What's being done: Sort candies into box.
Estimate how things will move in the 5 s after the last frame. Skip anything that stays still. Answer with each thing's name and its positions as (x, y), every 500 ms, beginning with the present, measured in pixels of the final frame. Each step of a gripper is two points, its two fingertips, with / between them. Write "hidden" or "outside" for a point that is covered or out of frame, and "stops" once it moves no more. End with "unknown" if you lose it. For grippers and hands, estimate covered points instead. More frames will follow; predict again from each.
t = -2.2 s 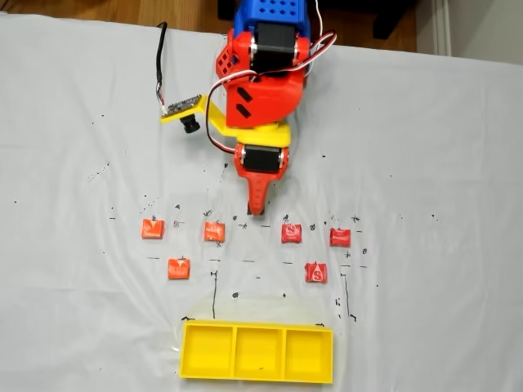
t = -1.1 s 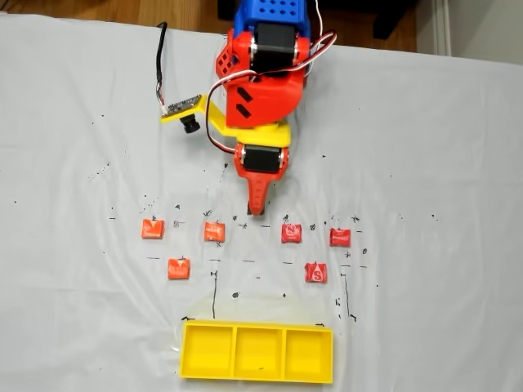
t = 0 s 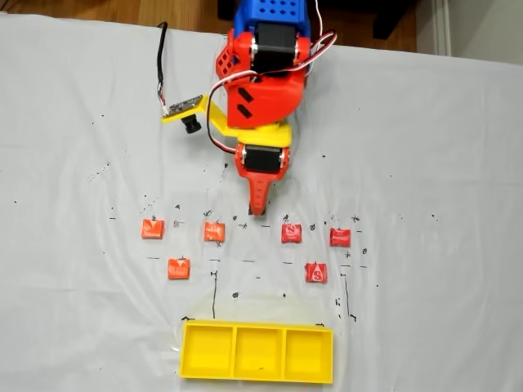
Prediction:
gripper: (263, 206)/(263, 206) (271, 194)/(271, 194) (283, 199)/(283, 199) (341, 192)/(341, 192) (359, 213)/(359, 213) (367, 227)/(377, 226) (365, 236)/(420, 231) (364, 236)/(426, 229) (368, 248)/(429, 239) (371, 258)/(431, 250) (374, 261)/(405, 255)

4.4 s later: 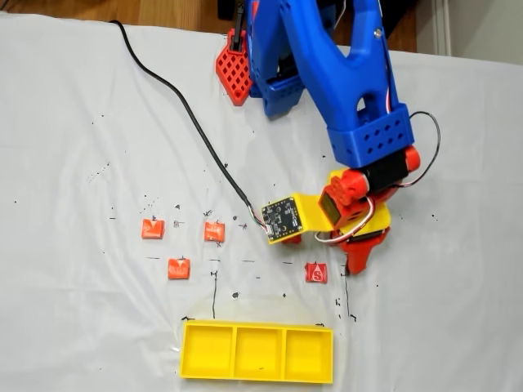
red wrapped candy: hidden hidden hidden hidden (332, 291) (317, 343) (310, 349) (311, 350) stops
gripper: (371, 256)/(431, 247) (374, 262)/(406, 256) (371, 259)/(387, 256) (372, 250)/(389, 246) (356, 304)/(376, 302) (336, 366)/(357, 366) (332, 381)/(351, 381) (332, 384)/(374, 384) (330, 369)/(349, 369) (338, 306)/(338, 306) (336, 287)/(348, 285)

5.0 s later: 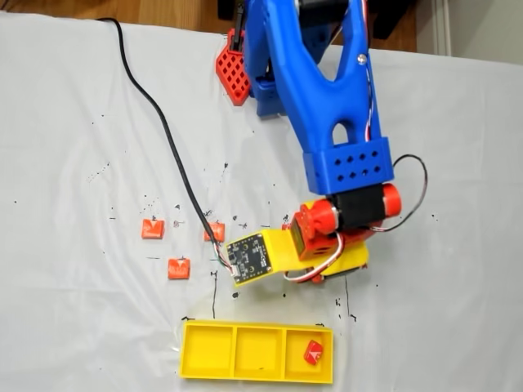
red wrapped candy: (316, 273) hidden hidden hidden (306, 297) (280, 329) (259, 351) (254, 352) (248, 354) stops
gripper: (336, 287)/(348, 285) (337, 296)/(383, 288) (337, 293)/(384, 284) (340, 302)/(364, 297) (333, 300)/(352, 297) (297, 335)/(318, 334) (275, 371)/(295, 371) (275, 369)/(294, 369) (275, 369)/(337, 368) (271, 358)/(273, 358) (288, 272)/(288, 272)

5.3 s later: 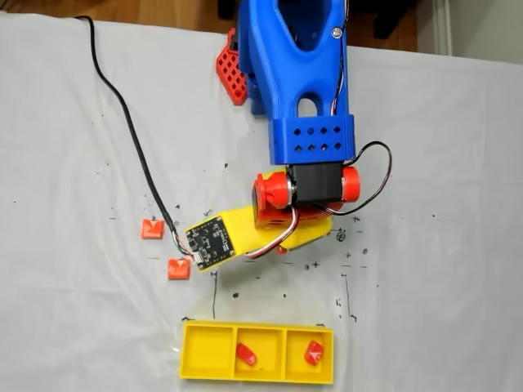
gripper: (294, 249)/(294, 249) (297, 247)/(349, 232) (307, 253)/(359, 238) (310, 256)/(351, 245) (304, 258)/(318, 254) (253, 311)/(270, 311) (218, 359)/(236, 362) (222, 362)/(238, 364) (223, 372)/(284, 380) (224, 367)/(235, 369) (206, 340)/(206, 340)

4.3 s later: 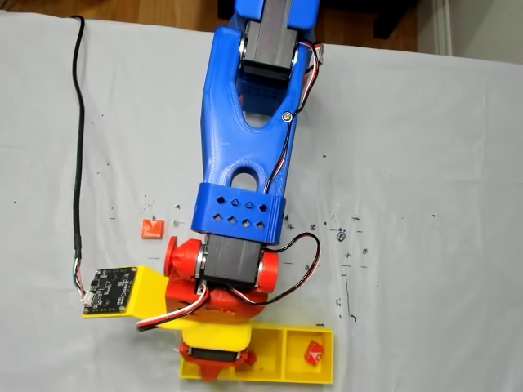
gripper: (223, 369)/(268, 376) (218, 357)/(218, 357) (207, 287)/(207, 287) (214, 260)/(215, 260) (218, 248)/(260, 246) (215, 246)/(263, 243) (214, 255)/(262, 252) (217, 258)/(233, 257) (237, 270)/(254, 269) (284, 313)/(303, 312) (318, 357)/(337, 357)

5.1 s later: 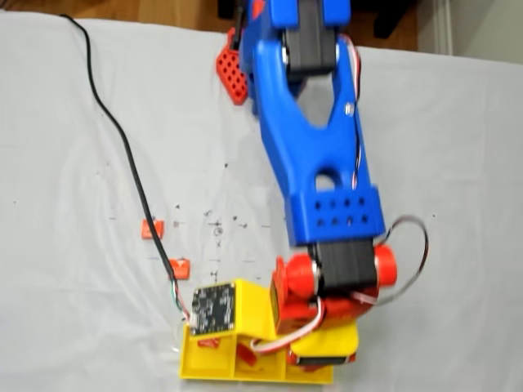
gripper: (318, 363)/(337, 364) (319, 371)/(338, 372) (325, 371)/(375, 371) (323, 361)/(325, 361) (252, 308)/(252, 308) (176, 289)/(205, 288) (168, 289)/(210, 285) (178, 289)/(231, 282) (182, 295)/(236, 290) (181, 298)/(199, 296) (194, 297)/(212, 296)

